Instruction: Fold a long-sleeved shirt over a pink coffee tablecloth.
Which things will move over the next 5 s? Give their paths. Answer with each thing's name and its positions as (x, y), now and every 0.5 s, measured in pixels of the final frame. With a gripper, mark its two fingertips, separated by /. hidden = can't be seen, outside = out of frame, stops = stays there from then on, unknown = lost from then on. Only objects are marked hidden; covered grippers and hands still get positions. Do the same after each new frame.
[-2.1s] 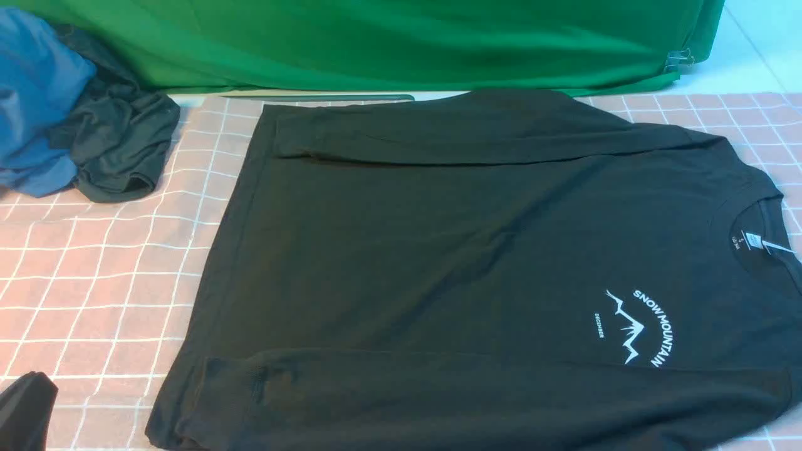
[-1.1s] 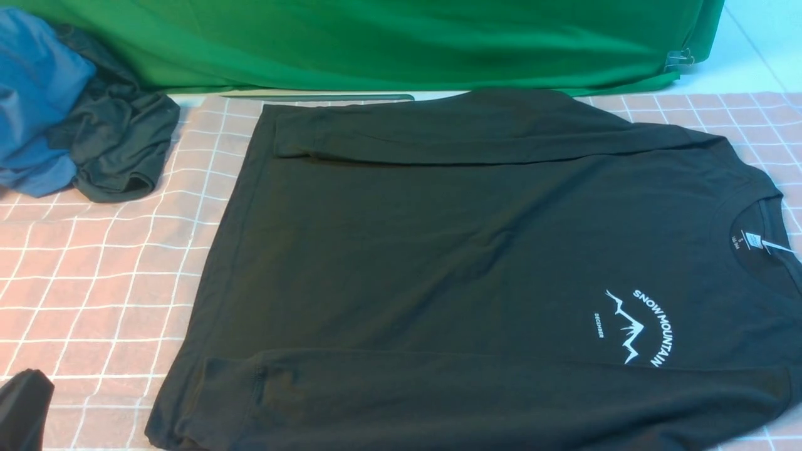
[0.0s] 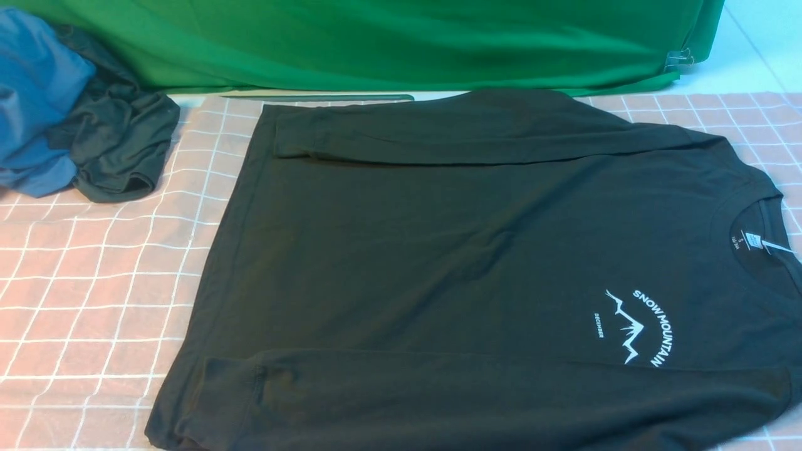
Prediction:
robot's left gripper: outside (129, 322)/(131, 321) (203, 396)/(205, 396) (194, 368)/(197, 368) (191, 375)/(230, 374) (230, 376)/(235, 377) (232, 256)/(237, 256) (248, 162)/(253, 163) (251, 189)/(255, 190) (267, 186)/(272, 187) (247, 146)/(282, 146)
robot's right gripper: outside outside outside outside outside (801, 291)/outside (801, 292)/outside (801, 277)/outside stops

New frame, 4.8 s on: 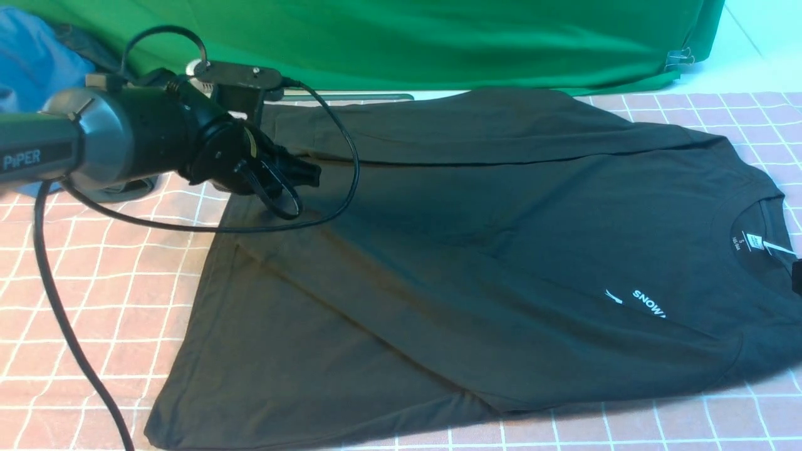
robot's left gripper: (260, 176)/(277, 179) (254, 76)/(289, 62) (266, 133)/(296, 121) (281, 143)/(295, 138) (271, 110)/(273, 109) (248, 133)/(251, 132) (248, 200)/(251, 200) (229, 264)/(232, 264) (212, 289)/(229, 289) (170, 356)/(205, 354) (143, 439)/(188, 432)
robot's right gripper: (800, 274)/outside (800, 274)/outside (798, 278)/outside (797, 280)/outside (796, 283)/outside (796, 283)/outside (796, 283)/outside (795, 284)/outside (794, 284)/outside (794, 284)/outside (793, 290)/outside

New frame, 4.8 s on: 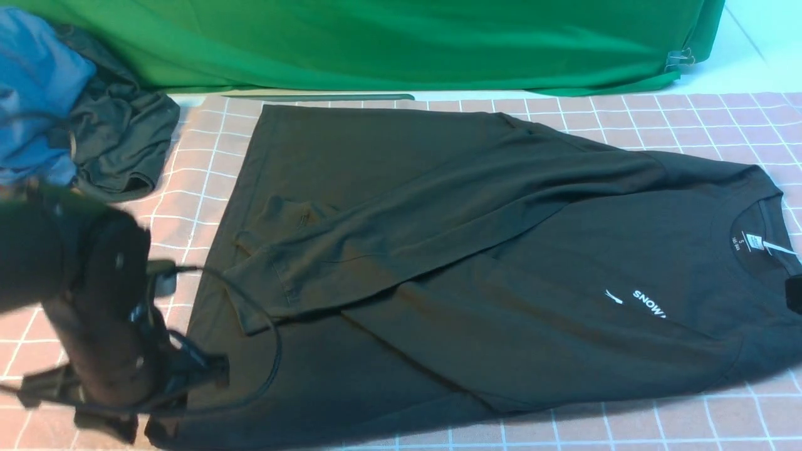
dark long-sleeved shirt: (469, 273) (469, 273) (468, 273) (465, 275) (464, 276) (462, 271) (460, 259) (463, 259) (467, 266) stops
robot's left gripper: (135, 431)/(171, 428) (147, 429)/(204, 419) (173, 425)/(178, 424) (146, 387)/(152, 385) (143, 385)/(149, 383) (144, 381)/(150, 380) (139, 364)/(145, 362) stops
robot's right gripper: (793, 290)/outside (793, 298)/outside (791, 338)/outside (765, 382)/outside (695, 380)/(747, 378) (708, 370)/(716, 370) (715, 288)/(723, 286) (653, 221)/(689, 216) (647, 348)/(679, 335) (582, 401)/(628, 376) (601, 376)/(615, 366)

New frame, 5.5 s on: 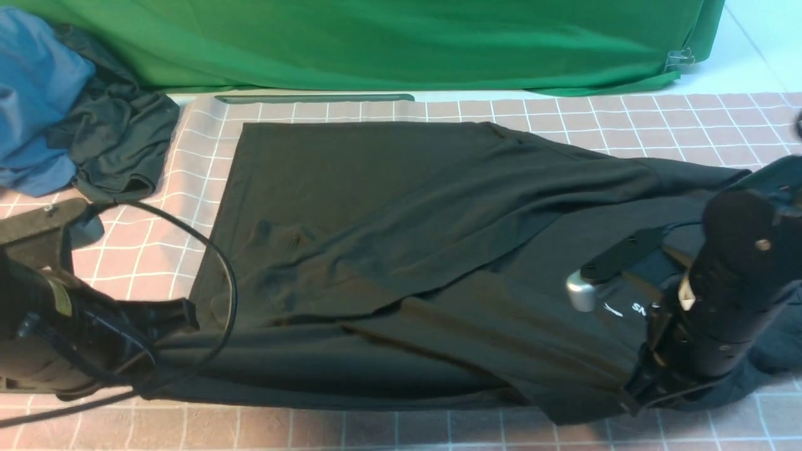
dark long-sleeved shirt: (474, 273) (481, 255) (486, 233) (486, 217) (486, 218) (486, 218) (486, 217) (480, 205) (472, 191) stops
robot's left gripper: (135, 368)/(141, 366) (170, 268)/(176, 265) (210, 199)/(215, 197) (223, 157)/(228, 155) (231, 165)/(235, 163) (229, 170)/(233, 168) (230, 169)/(234, 167) (228, 119)/(232, 118) (215, 99)/(218, 96) (217, 88)/(236, 74) (245, 123)/(253, 120)
robot's right gripper: (656, 396)/(660, 393) (644, 311)/(648, 308) (642, 255)/(646, 253) (596, 188)/(600, 186) (556, 162)/(581, 155) (513, 229)/(553, 214) (521, 208)/(527, 205) (548, 146)/(554, 143) (533, 116)/(539, 114) (514, 102)/(540, 91) (629, 88)/(633, 86)

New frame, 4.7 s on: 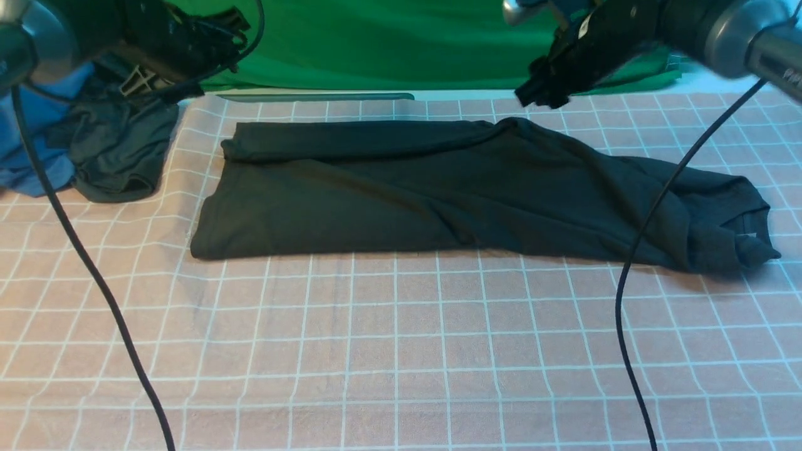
dark long-sleeved shirt: (475, 197) (475, 197) (475, 197) (479, 194) (482, 193) (480, 195) (480, 195) (480, 195) (480, 195) (490, 185) (496, 186)
robot's left gripper: (202, 87)/(234, 66) (266, 160)/(267, 159) (268, 210)/(270, 210) stops
robot's right gripper: (535, 95)/(563, 80) (669, 137)/(672, 136) (649, 194)/(683, 195) (659, 198)/(666, 198) (667, 159)/(689, 157) (658, 192)/(684, 191) (670, 206)/(693, 204) (662, 198)/(687, 197) (669, 192)/(674, 192) (699, 127)/(705, 126) (714, 110)/(735, 106)

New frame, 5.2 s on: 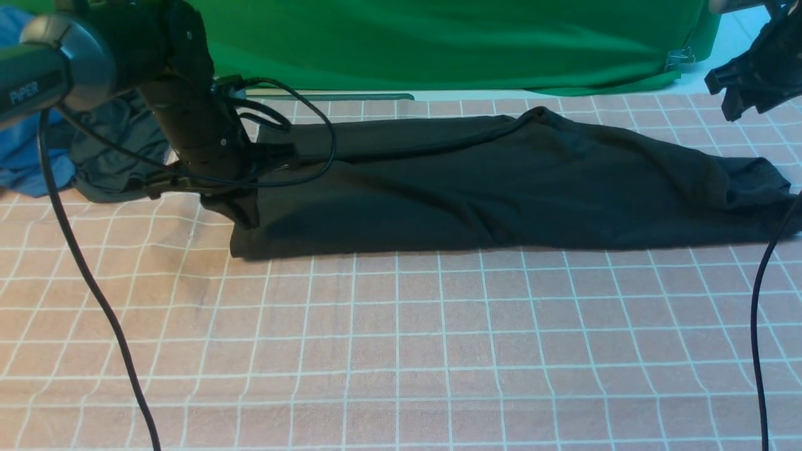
dark long-sleeved shirt: (499, 187) (499, 187) (495, 189) (475, 195) (451, 199) (451, 199) (438, 285) (417, 333) stops
robot's left gripper: (252, 220)/(254, 220) (214, 229)/(261, 223) (257, 252)/(268, 250) (191, 210)/(196, 209) (174, 209)/(178, 208) (180, 206)/(185, 205) (118, 256)/(123, 255) (60, 332)/(72, 329) (82, 315)/(141, 294) (220, 337)/(228, 336) (235, 349)/(237, 348)
robot's right gripper: (726, 112)/(756, 106) (739, 122)/(762, 118) (741, 128)/(766, 126) (768, 173)/outside (715, 245)/(767, 243) (725, 242)/(733, 242) (781, 334)/(790, 334) (788, 413)/outside (710, 328)/(750, 332) (672, 366)/(713, 367) (698, 348)/(703, 347)

